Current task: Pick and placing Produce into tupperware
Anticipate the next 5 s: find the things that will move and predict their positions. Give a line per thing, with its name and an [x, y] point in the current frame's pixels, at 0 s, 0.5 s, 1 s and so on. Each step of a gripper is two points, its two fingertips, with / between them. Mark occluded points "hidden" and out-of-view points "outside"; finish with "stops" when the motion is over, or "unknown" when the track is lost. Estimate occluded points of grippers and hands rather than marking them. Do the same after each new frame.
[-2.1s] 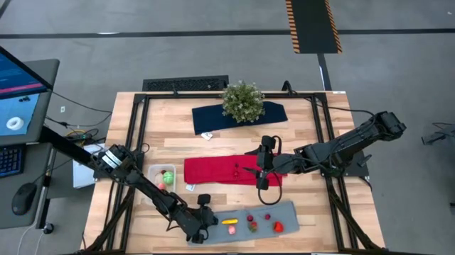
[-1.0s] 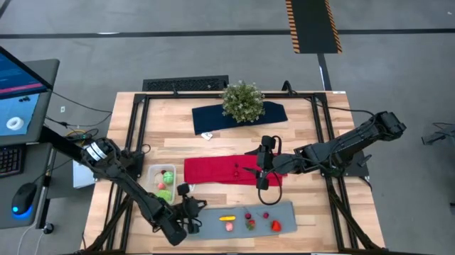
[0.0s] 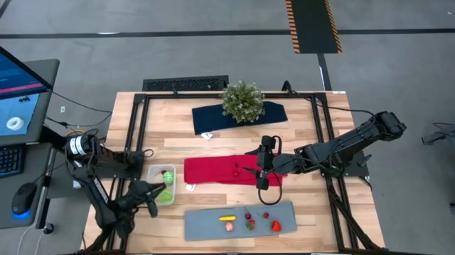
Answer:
robot's left gripper: [163, 184]/[164, 185] [162, 185]/[163, 188] [160, 181]/[166, 190] [161, 181]/[168, 193] [174, 187]/[179, 199] [204, 207]/[206, 218] [212, 186]/[211, 197] [195, 165]/[194, 175] [194, 162]/[193, 172] [194, 157]/[194, 166] [193, 154]/[194, 163]
robot's right gripper: [243, 168]/[245, 154] [243, 168]/[245, 154] [243, 168]/[245, 154] [243, 168]/[245, 154] [243, 168]/[245, 154] [243, 168]/[245, 154] [243, 167]/[245, 153] [261, 170]/[266, 160] [256, 206]/[256, 193] [247, 222]/[247, 210] [248, 218]/[252, 208]

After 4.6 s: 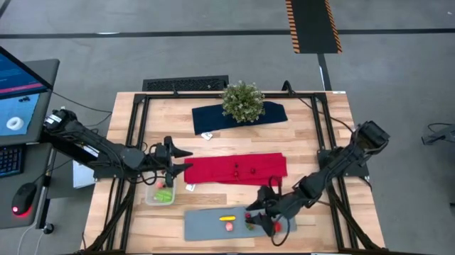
large red strawberry: [276, 226] hidden hidden [276, 226] [275, 226] [274, 227] [269, 225] [257, 217] [247, 203] [237, 184] [230, 176]
robot's left gripper: [193, 154]/[194, 163] [193, 154]/[194, 162] [192, 150]/[194, 158] [192, 150]/[194, 158] [192, 150]/[194, 158] [192, 150]/[194, 158] [192, 150]/[194, 158] [192, 150]/[194, 158] [194, 160]/[194, 169] [196, 162]/[196, 172] [211, 171]/[210, 184]
robot's right gripper: [246, 221]/[246, 209] [250, 219]/[253, 209] [262, 228]/[264, 216] [267, 228]/[268, 215] [265, 229]/[267, 216] [267, 225]/[267, 221] [266, 223]/[266, 223] [254, 216]/[254, 216] [244, 201]/[244, 201] [235, 179]/[235, 179] [227, 172]/[227, 172]

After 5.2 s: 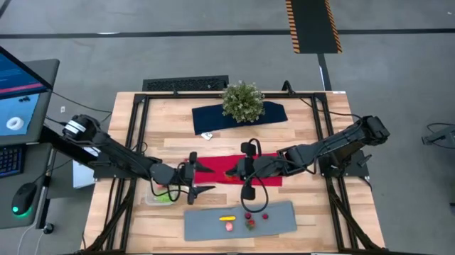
large red strawberry: [229, 176] [225, 178] [221, 181] [218, 182] [218, 180] [218, 180] [217, 180] [212, 178] [184, 170] [169, 170] [159, 172]
robot's left gripper: [216, 172]/[216, 187] [222, 176]/[221, 190] [221, 175]/[221, 189] [221, 173]/[222, 187] [222, 177]/[222, 184] [222, 176]/[222, 184] [221, 176]/[222, 184] [215, 174]/[215, 182] [185, 167]/[186, 174] [161, 168]/[165, 173] [155, 172]/[160, 176]
robot's right gripper: [227, 172]/[227, 172] [222, 177]/[222, 177] [217, 178]/[217, 178] [216, 180]/[216, 180] [216, 180]/[216, 180] [216, 180]/[216, 179] [219, 188]/[218, 178] [231, 201]/[230, 188] [238, 209]/[236, 197] [238, 211]/[237, 198] [241, 216]/[239, 203]

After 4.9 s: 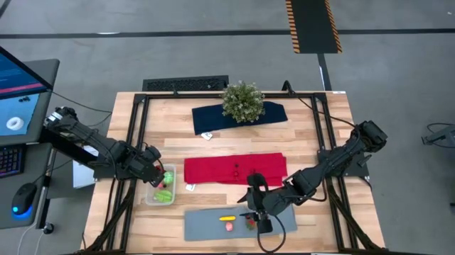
robot's left gripper: [156, 171]/[160, 175] [154, 177]/[158, 182] [152, 177]/[157, 186] [172, 170]/[175, 180] [198, 172]/[197, 185] [207, 178]/[205, 193] [212, 186]/[210, 201] [212, 186]/[210, 201] [212, 183]/[211, 197] [217, 181]/[215, 195] [215, 177]/[211, 191]
robot's right gripper: [240, 215]/[238, 203] [242, 219]/[240, 206] [242, 219]/[239, 206] [244, 206]/[244, 194] [255, 204]/[259, 194] [254, 213]/[258, 204] [257, 215]/[259, 208] [258, 212]/[258, 212] [247, 200]/[247, 200] [234, 188]/[234, 188] [225, 185]/[225, 185]

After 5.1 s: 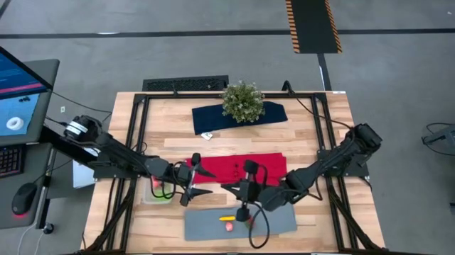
dark red cherry: hidden hidden hidden hidden hidden hidden hidden hidden [213, 184] [204, 181] [187, 177]
robot's left gripper: [216, 178]/[213, 192] [220, 178]/[217, 191] [219, 177]/[216, 191] [219, 177]/[216, 191] [219, 177]/[216, 191] [220, 177]/[217, 191] [219, 177]/[217, 191] [219, 182]/[217, 188] [218, 183]/[217, 187] [219, 182]/[218, 186] [199, 174]/[199, 177]
robot's right gripper: [222, 185]/[222, 185] [214, 182]/[214, 182] [212, 182]/[212, 182] [211, 182]/[211, 182] [207, 183]/[207, 183] [206, 183]/[206, 183] [206, 183]/[206, 183] [206, 183]/[206, 183] [206, 186]/[206, 184] [222, 187]/[224, 174] [236, 199]/[240, 186]

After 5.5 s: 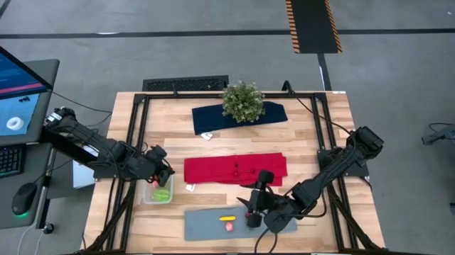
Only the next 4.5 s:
dark red cherry: [171, 172] [168, 176] hidden hidden hidden hidden hidden [168, 188] stops
robot's left gripper: [173, 171]/[175, 173] [164, 178]/[166, 180] [161, 180]/[165, 185] [190, 172]/[190, 181] [188, 183]/[181, 195] [188, 177]/[182, 188] [191, 173]/[187, 184] [193, 160]/[191, 171] [192, 153]/[192, 163] [192, 151]/[192, 161]
robot's right gripper: [238, 197]/[241, 185] [238, 198]/[241, 186] [238, 198]/[241, 186] [240, 197]/[243, 186] [247, 208]/[248, 199] [259, 198]/[259, 192] [257, 184]/[257, 178] [253, 167]/[254, 162] [255, 168]/[256, 163] [260, 182]/[260, 177]

